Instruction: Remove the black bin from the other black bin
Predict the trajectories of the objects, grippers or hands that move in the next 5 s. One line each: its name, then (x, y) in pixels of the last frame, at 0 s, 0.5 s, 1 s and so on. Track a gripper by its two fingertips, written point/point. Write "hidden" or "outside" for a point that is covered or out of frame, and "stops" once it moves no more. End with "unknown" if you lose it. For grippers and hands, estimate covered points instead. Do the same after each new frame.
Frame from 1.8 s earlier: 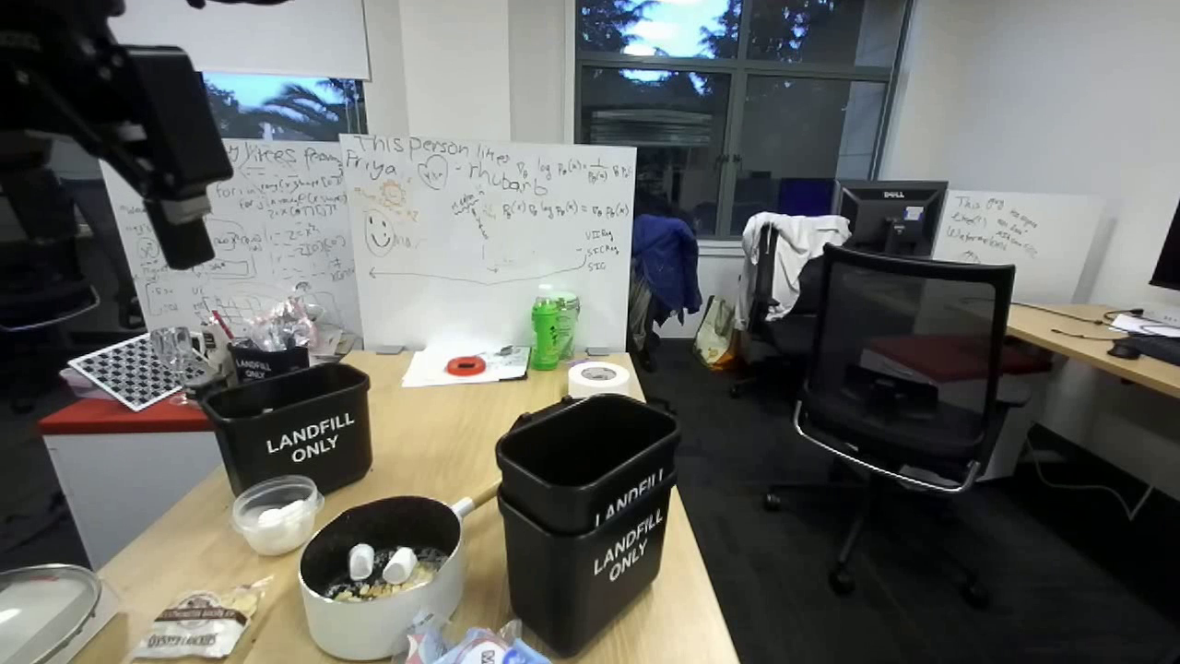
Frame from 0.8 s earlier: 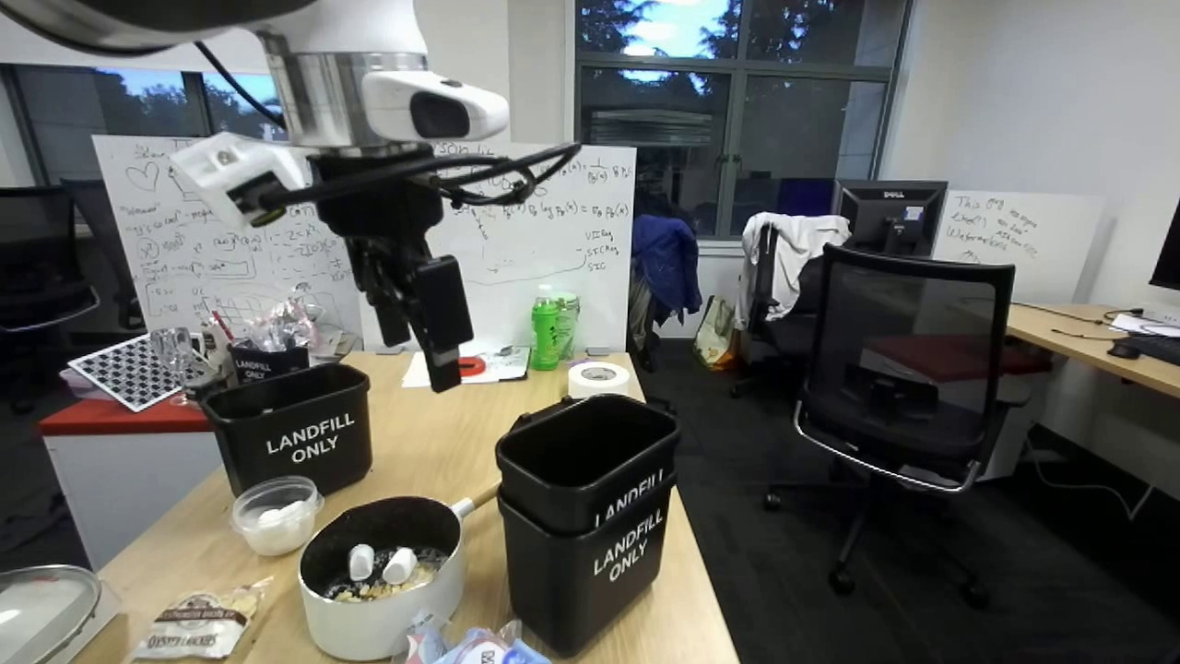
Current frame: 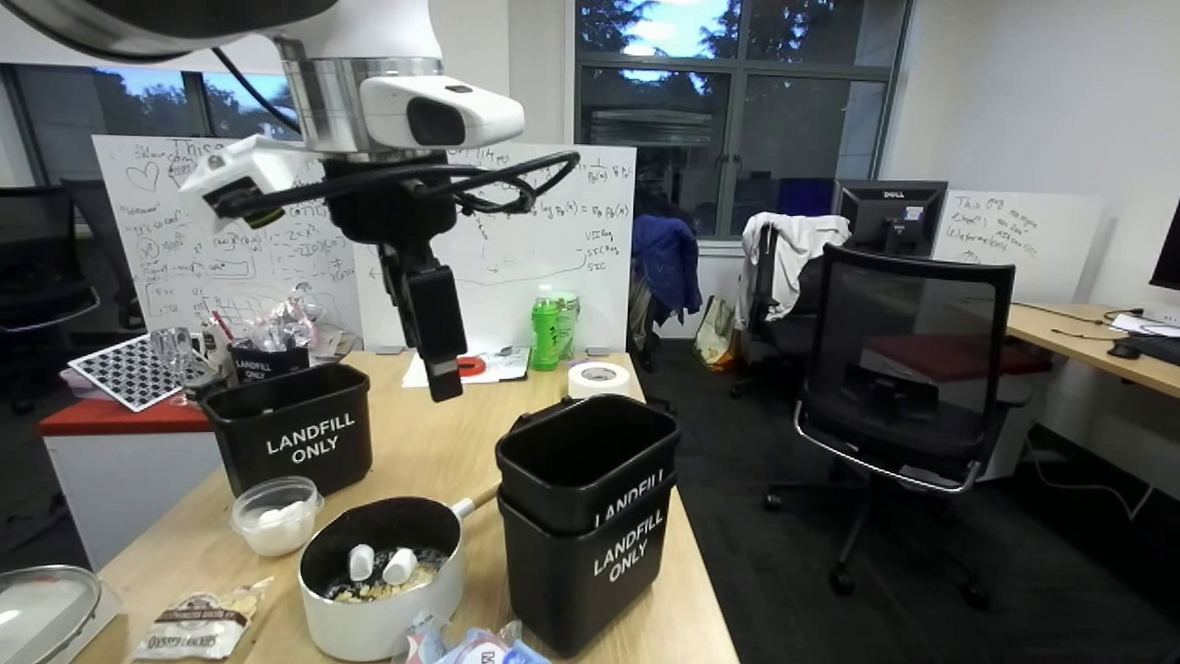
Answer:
black landfill bin: (586, 505) (586, 505) (586, 505) (584, 503) (578, 496) (571, 488) (571, 474) (579, 432) (570, 445) (553, 464) (549, 461)
black landfill bin: (584, 546) (584, 546) (584, 546) (582, 544) (574, 536) (566, 529) (564, 515) (572, 472) (561, 486) (542, 506) (537, 504)
gripper: (447, 394)/(421, 346) (445, 463)/(466, 402) (457, 491)/(503, 432) (472, 495)/(517, 447) (494, 484)/(511, 466) (508, 466)/(512, 461) (518, 441)/(522, 436) (531, 386)/(536, 382) (492, 435)/(496, 430) (517, 427)/(521, 422) (507, 441)/(511, 435)

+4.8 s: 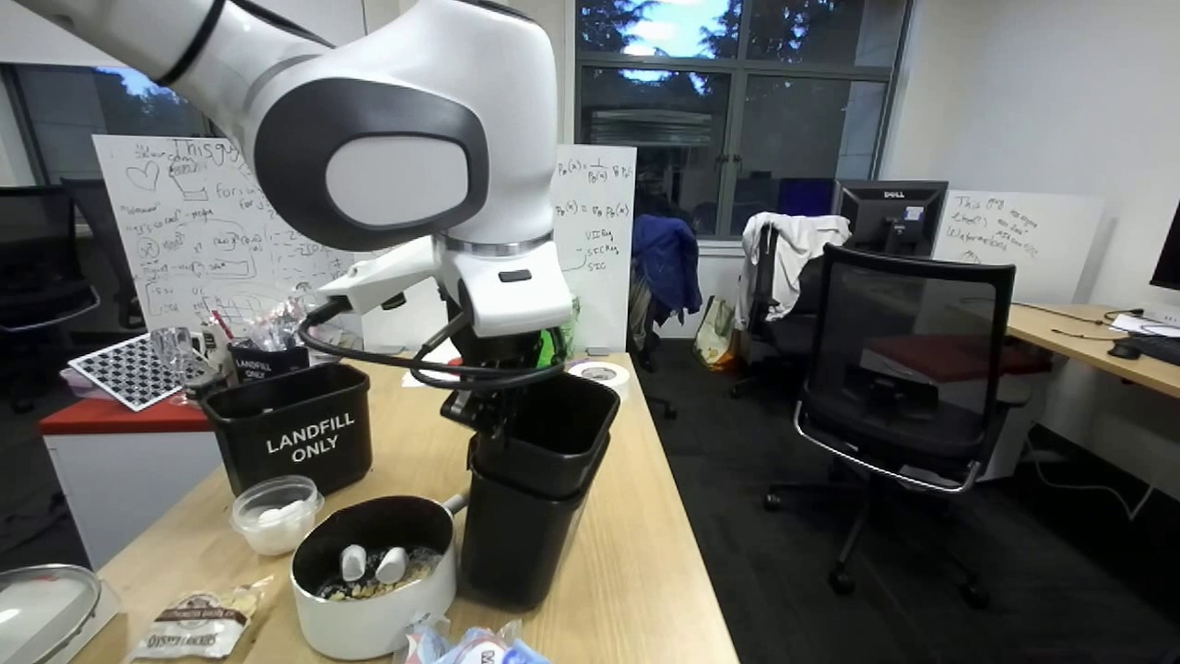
black landfill bin: (540, 470) (565, 450) (590, 439) (596, 422) (599, 367) (554, 312) (466, 294) (431, 302) (417, 317) (442, 380) (444, 421)
black landfill bin: (527, 511) (553, 495) (583, 493) (591, 505) stops
gripper: (497, 447)/(501, 442) (520, 421)/(523, 415) (558, 414)/(561, 409) (556, 407)/(559, 402) (562, 343)/(565, 338) (526, 287)/(527, 282) (430, 268)/(431, 263) (373, 293)/(374, 288) (382, 301)/(383, 296) (423, 369)/(424, 364) (417, 410)/(418, 405)

